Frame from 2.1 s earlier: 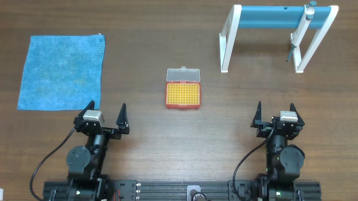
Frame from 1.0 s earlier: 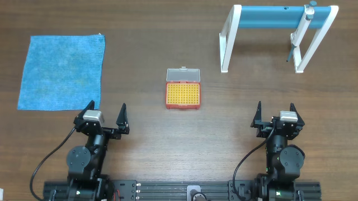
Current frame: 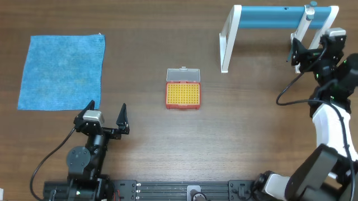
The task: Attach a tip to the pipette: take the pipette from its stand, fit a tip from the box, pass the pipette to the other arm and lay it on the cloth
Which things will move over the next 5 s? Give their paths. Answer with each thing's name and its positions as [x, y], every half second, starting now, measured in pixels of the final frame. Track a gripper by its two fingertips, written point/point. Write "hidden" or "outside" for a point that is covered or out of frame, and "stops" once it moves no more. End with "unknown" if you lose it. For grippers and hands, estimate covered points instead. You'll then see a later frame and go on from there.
white and blue pipette: [302, 30] [302, 30] [302, 30] [289, 31] [226, 42] [181, 72] [182, 72] [183, 71] [183, 71] [183, 65] [181, 54]
yellow pipette tip: [182, 95] [182, 95] [182, 95] [182, 95] [182, 95] [182, 95] [182, 95] [182, 95] [182, 95] [181, 90] [180, 81]
right gripper: [294, 38]/[324, 37] [286, 34]/[310, 33] [292, 32]/[307, 34] [281, 34]/[294, 35] [220, 50]/[231, 46] [176, 81]/[182, 75] [177, 81]/[184, 74] [178, 80]/[185, 74] [178, 79]/[185, 73] [177, 74]/[184, 67] [175, 64]/[183, 57]

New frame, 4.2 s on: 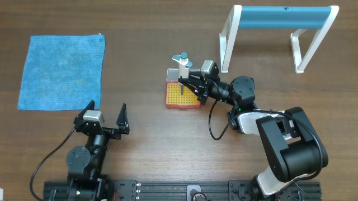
white and blue pipette: [183, 71] [182, 60] [180, 50] [179, 40] [178, 43] [177, 47] [176, 51] [168, 59] [148, 53] [103, 56] [75, 60]
yellow pipette tip: [182, 95] [180, 87] [179, 78] [178, 69] [177, 73] [176, 77] [175, 81] [169, 91] [156, 98] [115, 103] [86, 106]
left gripper: [93, 100]/[124, 103] [93, 100]/[124, 103] [93, 100]/[124, 103] [93, 100]/[124, 103] [117, 71]/[139, 87] [141, 42]/[153, 70] [168, 35]/[172, 65] [173, 47]/[177, 61] [153, 37]/[158, 44] [101, 42]/[109, 43] [67, 49]/[79, 48]
right gripper: [178, 79]/[185, 73] [177, 70]/[183, 63] [175, 61]/[182, 53] [173, 51]/[181, 42] [172, 55]/[180, 46] [172, 60]/[179, 49] [171, 64]/[179, 53] [164, 73]/[171, 61] [173, 73]/[177, 50] [223, 66]/[249, 56] [269, 87]/[312, 90]

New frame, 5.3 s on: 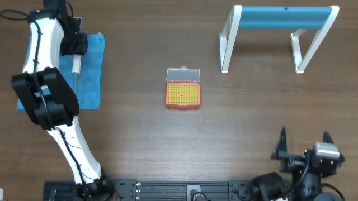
white and blue pipette: [77, 61] [81, 61] [84, 62] [81, 64] stops
yellow pipette tip: hidden hidden [82, 101] hidden [73, 100] stops
left gripper: [71, 50]/[83, 50] [75, 51]/[87, 51] [76, 50]/[93, 50] [40, 48]/[68, 47] [9, 84]/[48, 81] [38, 114]/[91, 114] [65, 97]/[103, 96] [78, 102]/[110, 99] [80, 102]/[112, 100] stops
right gripper: [284, 126]/[326, 131] [267, 110]/[305, 114] [254, 98]/[287, 101] [252, 100]/[285, 103] [252, 100]/[285, 103] [252, 100]/[285, 103] [252, 100]/[285, 103] [252, 100]/[285, 103] [259, 99]/[292, 105] [267, 99]/[300, 107] [262, 100]/[295, 105]

